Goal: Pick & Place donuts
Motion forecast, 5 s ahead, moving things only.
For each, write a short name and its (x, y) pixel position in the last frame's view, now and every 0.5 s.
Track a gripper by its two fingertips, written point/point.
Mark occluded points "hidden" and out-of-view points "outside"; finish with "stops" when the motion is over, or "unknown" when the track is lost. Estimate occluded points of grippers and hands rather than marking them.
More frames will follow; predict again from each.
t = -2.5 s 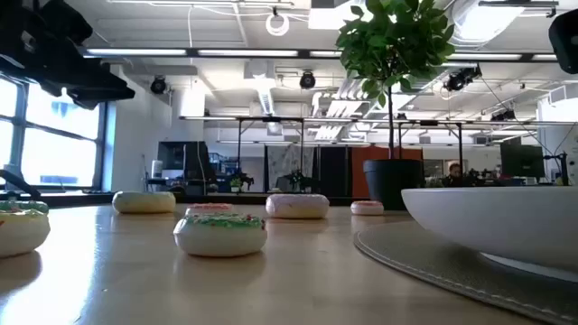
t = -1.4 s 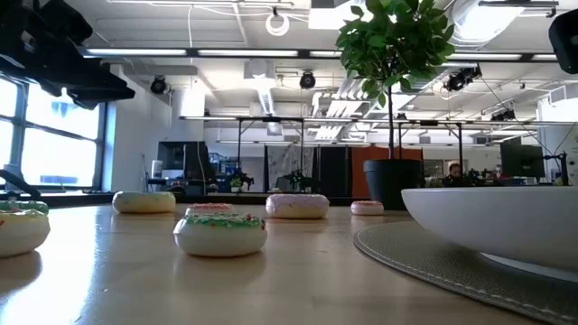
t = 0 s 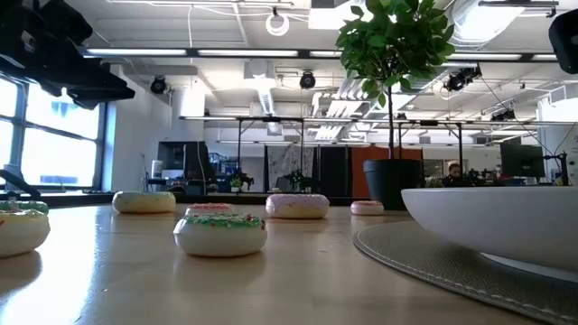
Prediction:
robot's left gripper: (134, 93)/(126, 86) (134, 93)/(126, 86) (136, 94)/(129, 88) (136, 93)/(129, 86) (130, 93)/(124, 80) (126, 104)/(121, 90) (128, 104)/(124, 91) (129, 103)/(125, 90) (137, 98)/(135, 85) (148, 64)/(146, 50) (148, 68)/(146, 55)
robot's right gripper: outside outside outside outside outside outside outside outside (449, 65)/(444, 75) (391, 155)/(393, 158) (355, 216)/(360, 215)

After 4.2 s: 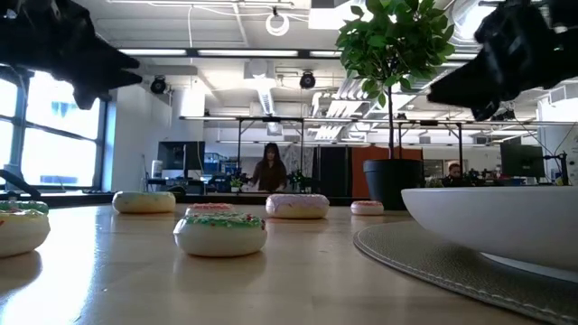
small pink frosted donut: (368, 209) (369, 206) (370, 203) (442, 169) (555, 141) hidden hidden hidden hidden hidden hidden
robot's left gripper: (143, 75)/(140, 62) (148, 65)/(146, 52) (147, 73)/(145, 61) (146, 76)/(144, 65) (146, 77)/(145, 64) (146, 77)/(145, 64) (146, 77)/(145, 64) (146, 77)/(145, 64) (148, 36)/(140, 22) (107, 121)/(99, 112) (42, 184)/(28, 179)
robot's right gripper: (427, 93)/(424, 101) (374, 187)/(377, 187) (358, 219)/(360, 219) (397, 149)/(397, 149) (570, 128)/(568, 129) outside outside (566, 140)/(541, 144) (397, 77)/(393, 83) (381, 86)/(380, 91) (384, 87)/(382, 92)

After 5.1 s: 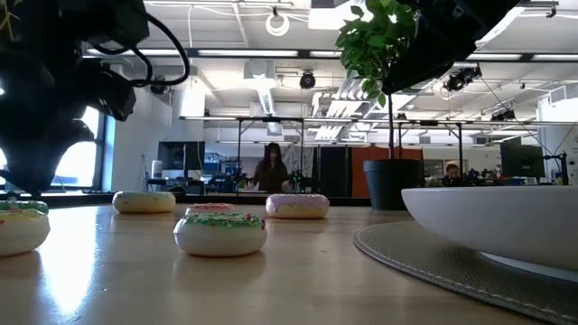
pink sprinkled donut: (210, 214) (210, 214) (210, 214) (211, 213) (244, 188) (413, 94) hidden hidden hidden hidden hidden
robot's left gripper: (39, 189)/(24, 185) (152, 171)/(144, 165) (162, 168)/(156, 163) (166, 167)/(160, 163) (167, 167)/(161, 163) (174, 162)/(169, 157) (186, 153)/(183, 147) (191, 149)/(188, 142) (193, 147)/(189, 140) (196, 129)/(189, 114) (203, 132)/(200, 120)
robot's right gripper: (384, 87)/(382, 92) (378, 91)/(376, 94) (275, 131)/(273, 135) (216, 215)/(218, 209) (235, 192)/(236, 191) (420, 86)/(420, 86) outside outside outside (424, 16)/(397, 37) (258, 93)/(251, 110)

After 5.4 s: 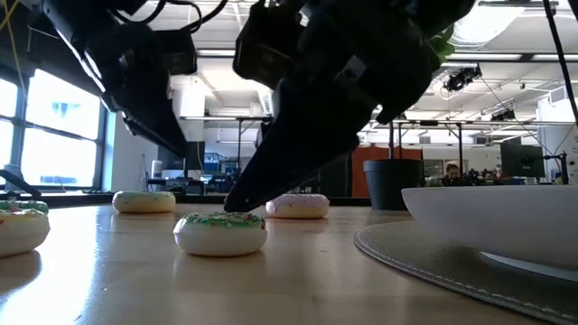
green sprinkled donut: (220, 235) (237, 217) (249, 170) (461, 108) hidden hidden hidden hidden hidden hidden hidden
robot's left gripper: (185, 156)/(185, 150) (179, 161)/(178, 156) (177, 162)/(177, 158) (177, 162)/(176, 158) (180, 160)/(182, 157) (181, 160)/(183, 156) (181, 160)/(183, 156) (181, 160)/(183, 156) (180, 160)/(183, 156) (118, 171)/(108, 157) (54, 192)/(43, 186)
robot's right gripper: (233, 202)/(229, 208) (246, 222)/(246, 222) (257, 166)/(257, 166) (475, 108)/(475, 108) outside outside outside outside outside (500, 78)/(488, 74) (369, 145)/(365, 146)

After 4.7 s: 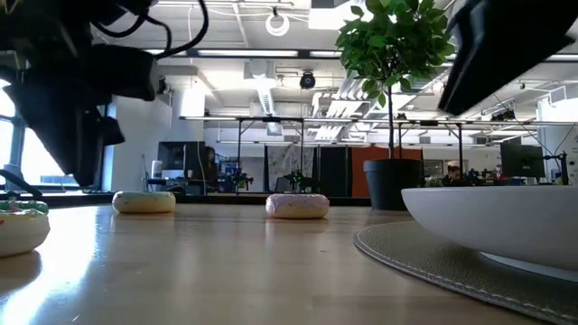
green frosted donut: (18, 215) (18, 215) (18, 215) (21, 212) (144, 59) (197, 28) (218, 18) (246, 64) (443, 115) hidden hidden
robot's left gripper: (87, 185)/(75, 176) (36, 193)/(23, 188) (33, 195)/(20, 194) (20, 223)/(13, 226) (166, 40)/(165, 39) outside (229, 3)/(229, 3) (237, 27)/(232, 9) (236, 34)/(234, 21) stops
robot's right gripper: (448, 114)/(441, 110) (324, 130)/(322, 136) (303, 110)/(297, 121) (304, 108)/(294, 113) (261, 62)/(252, 56) outside (228, 5)/(227, 5) (239, 34)/(239, 34) (436, 110)/(435, 110) outside outside

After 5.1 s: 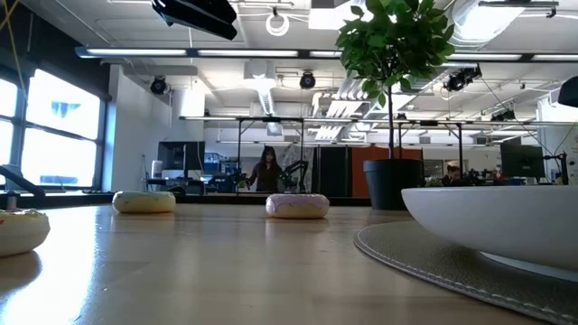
yellow sprinkled donut: (7, 233) (7, 233) (12, 228) (34, 206) (126, 144) (322, 22) (331, 23) (344, 10) (344, 24) hidden hidden
robot's left gripper: (236, 35)/(235, 20) (236, 35)/(237, 21) (131, 122)/(108, 106) (36, 243)/outside (188, 140)/(184, 138) (330, 35)/(330, 33) (343, 38)/(342, 36) (360, 27)/(359, 25) (361, 62)/(360, 37) (356, 86)/(362, 55) (354, 91)/(361, 64)
robot's right gripper: outside outside (434, 48)/(419, 53) (364, 77)/(352, 82) (358, 9)/(337, 3) (370, 19)/(348, 5) (354, 22)/(334, 7) (356, 4)/outside (354, 16)/(353, 15) (423, 92)/(420, 92) (516, 81)/(514, 81)

